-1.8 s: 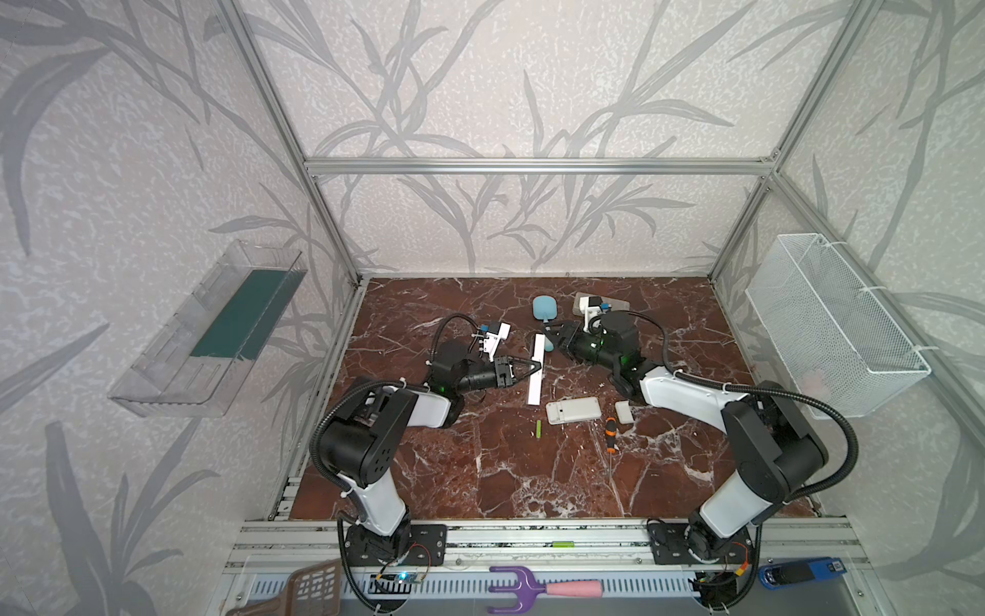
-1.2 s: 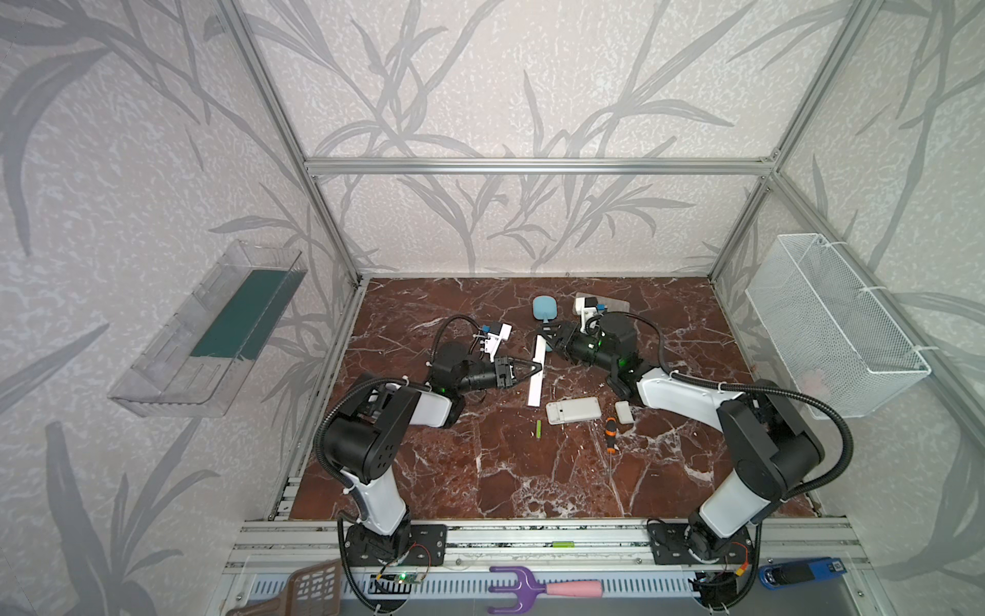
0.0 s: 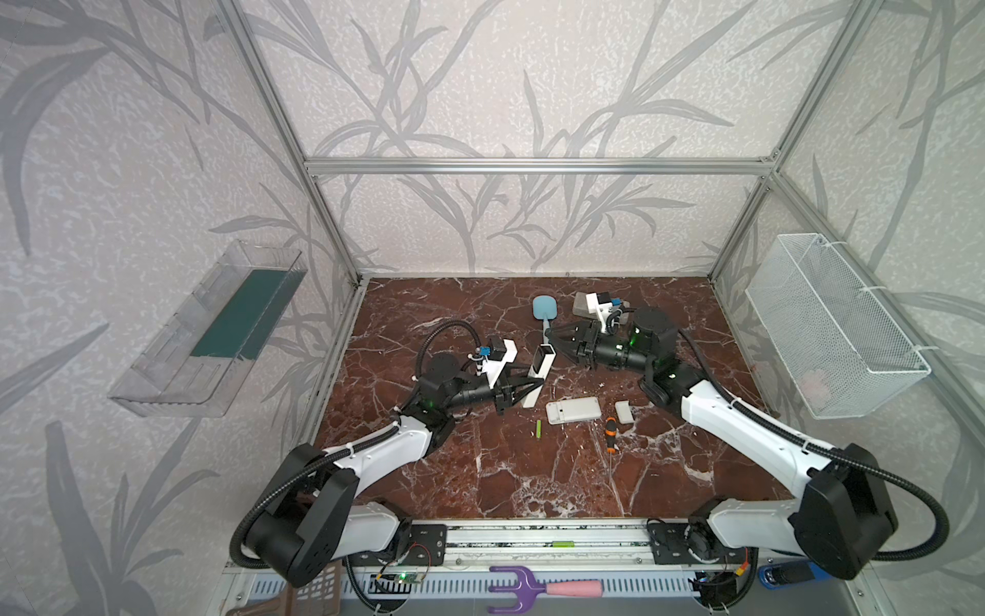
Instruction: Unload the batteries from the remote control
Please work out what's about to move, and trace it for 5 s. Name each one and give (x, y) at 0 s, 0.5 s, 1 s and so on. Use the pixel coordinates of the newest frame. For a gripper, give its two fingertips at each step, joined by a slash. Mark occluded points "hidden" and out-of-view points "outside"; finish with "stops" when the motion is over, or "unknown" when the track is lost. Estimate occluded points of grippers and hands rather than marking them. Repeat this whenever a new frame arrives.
slim white remote control: (539, 377) (540, 376) (540, 374) (540, 373) (539, 371) (539, 371) (537, 371) (535, 371) (533, 372) (524, 375) (521, 355)
long white battery cover: (540, 377) (542, 376) (542, 374) (542, 373) (540, 373) (540, 373) (539, 373) (537, 372) (536, 372) (528, 375) (529, 361)
robot's left gripper: (539, 371)/(542, 380) (539, 371)/(543, 380) (541, 368)/(545, 376) (541, 366)/(544, 374) (540, 364)/(544, 373) (539, 364)/(543, 373) (538, 364)/(541, 371) (537, 359)/(541, 365) (536, 366)/(540, 371) (527, 370)/(531, 374) (522, 349)/(527, 354)
robot's right gripper: (546, 333)/(548, 340) (545, 342)/(548, 349) (549, 339)/(551, 348) (550, 334)/(553, 344) (549, 338)/(551, 347) (545, 339)/(546, 346) (544, 340)/(544, 347) (539, 333)/(537, 341) (534, 339)/(535, 346) (524, 365)/(526, 372) (551, 337)/(554, 343)

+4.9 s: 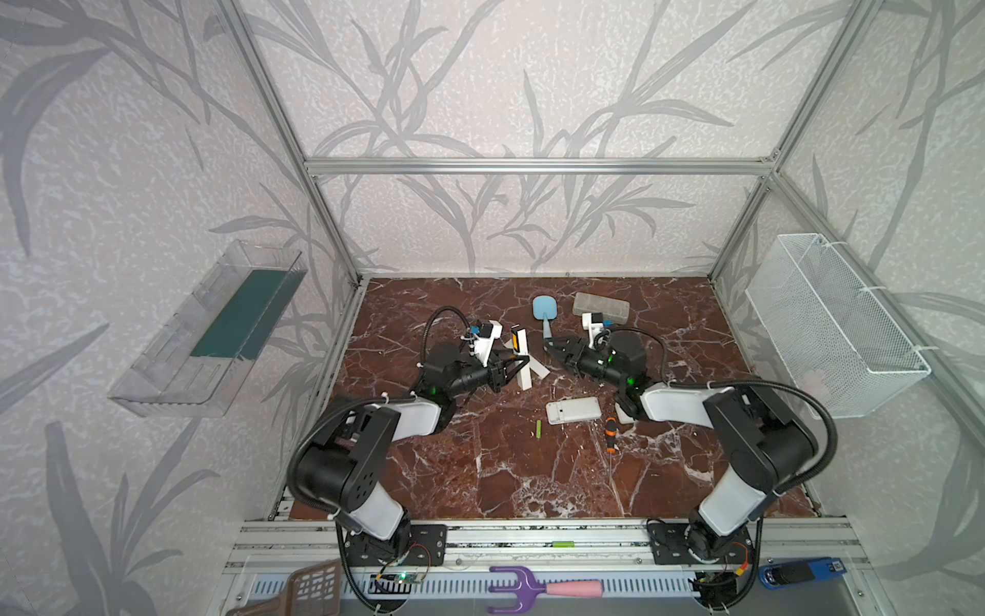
slim white remote control: (522, 359) (522, 343) (523, 342) (521, 338) (525, 336) (514, 382) (506, 416) hidden (506, 430) stops
robot's left gripper: (523, 352)/(527, 357) (523, 336)/(527, 343) (527, 336)/(527, 344) (525, 335)/(525, 343) (510, 325)/(521, 347) (433, 361)/(469, 360) (426, 393)/(462, 387) (427, 398)/(462, 391) (459, 402)/(481, 400) (495, 413)/(517, 418) (497, 405)/(518, 410)
robot's right gripper: (544, 341)/(547, 348) (573, 346)/(577, 341) (540, 380)/(542, 364) (518, 376)/(518, 368) (519, 371)/(523, 366) (501, 418)/(510, 413) (511, 445)/(520, 438) (515, 453)/(530, 440) (589, 414)/(610, 410) (600, 435)/(621, 436) (605, 424)/(613, 424)

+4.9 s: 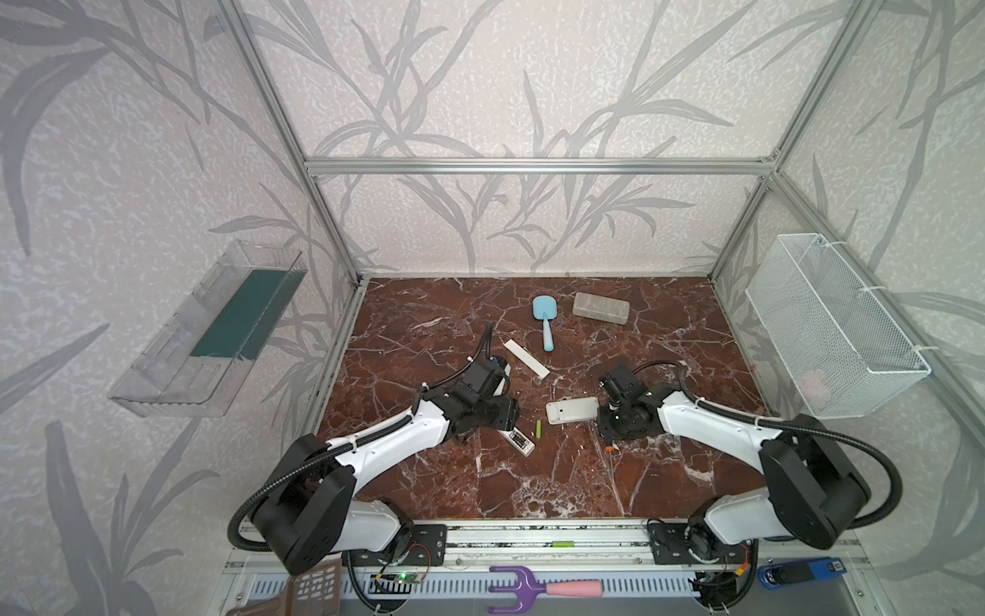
orange and black screwdriver: (610, 437) (606, 393) (578, 375) (562, 364) (562, 360) (560, 358) (556, 366) (557, 378) (555, 382) stops
robot's left gripper: (496, 409)/(518, 413) (544, 402)/(559, 415) (571, 404)/(580, 420) (547, 387)/(553, 401) (561, 405)/(563, 412) (554, 403)/(554, 403) (544, 403)/(544, 404) (537, 409)/(538, 409) (491, 398)/(509, 404) (495, 447)/(503, 447) (526, 441)/(533, 441)
robot's right gripper: (601, 429)/(610, 430) (597, 386)/(603, 385) (566, 371)/(569, 367) (565, 356)/(566, 351) (562, 353)/(562, 348) (562, 357)/(560, 345) (546, 356)/(554, 354) (543, 362)/(548, 363) (539, 369)/(544, 367) (533, 386)/(539, 383) (540, 383)/(547, 380)

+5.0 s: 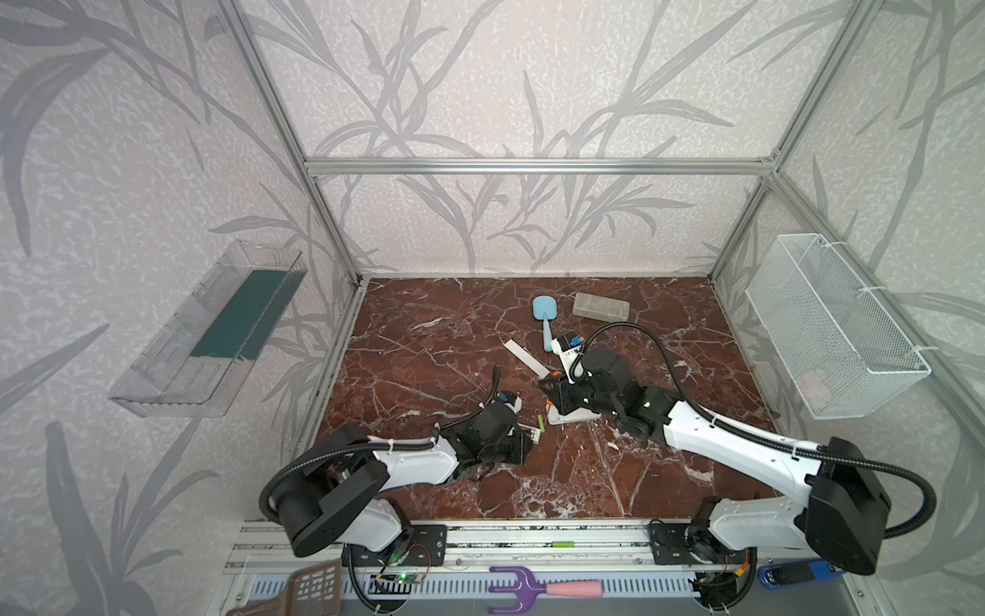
robot's left gripper: (524, 442)/(532, 443) (532, 423)/(543, 424) (475, 411)/(493, 407) (490, 425)/(501, 423) (503, 428)/(517, 428) (505, 427)/(514, 427) (508, 425)/(516, 424) stops
robot's right gripper: (539, 383)/(546, 380) (549, 380)/(556, 378) (526, 385)/(534, 381) (521, 382)/(528, 378) (520, 385)/(527, 381) (520, 385)/(527, 381) (519, 385)/(527, 381) (519, 385)/(527, 380) (519, 385)/(527, 381) (522, 388)/(530, 384) (541, 380)/(549, 379)

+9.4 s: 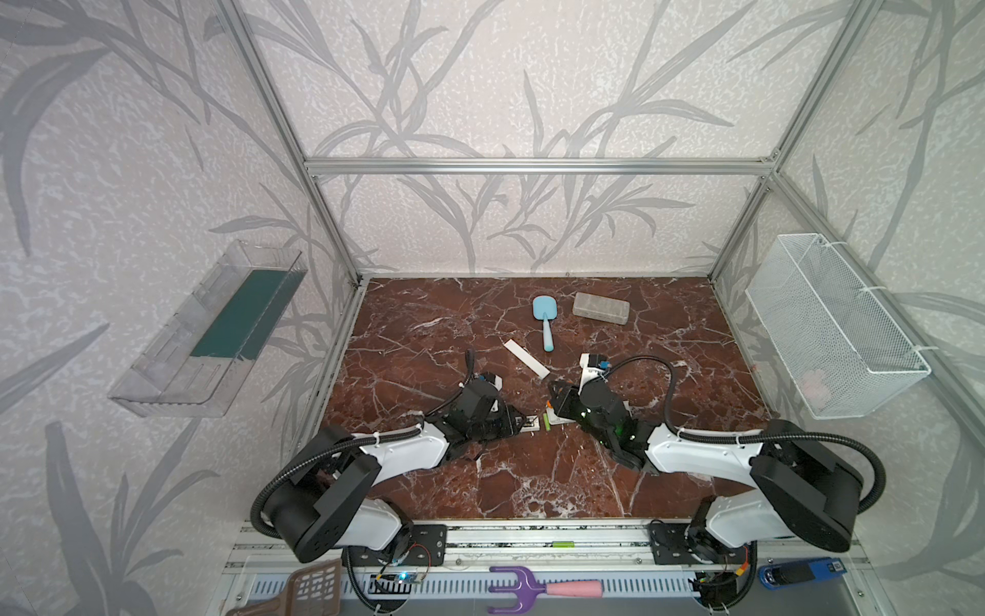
orange and black screwdriver: (562, 399) (558, 397) (554, 396) (552, 394) (546, 395) hidden (537, 403) (544, 401) (551, 399) (549, 397) (543, 399)
robot's right gripper: (550, 382)/(556, 384) (548, 382)/(555, 382) (545, 379)/(552, 379) (541, 378)/(548, 378) (537, 380)/(544, 378) (521, 384)/(529, 382) (527, 387)/(535, 385) (536, 384)/(544, 383) stops

